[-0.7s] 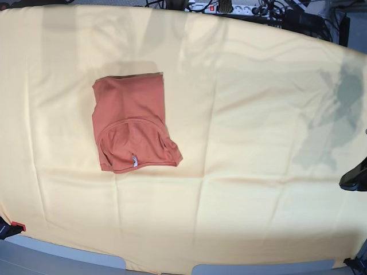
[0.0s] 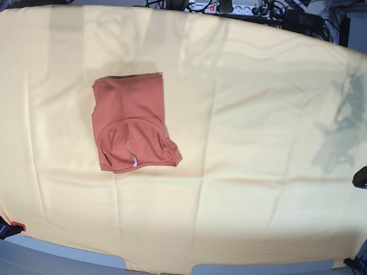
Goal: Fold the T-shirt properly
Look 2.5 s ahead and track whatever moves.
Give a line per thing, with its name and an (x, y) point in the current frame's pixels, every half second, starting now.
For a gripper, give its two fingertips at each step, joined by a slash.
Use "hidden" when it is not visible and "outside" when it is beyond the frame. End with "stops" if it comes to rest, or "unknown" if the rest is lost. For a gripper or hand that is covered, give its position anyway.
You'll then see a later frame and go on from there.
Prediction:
robot's left gripper: (355, 182)/(355, 182) outside outside (314, 79)/(314, 79) outside outside

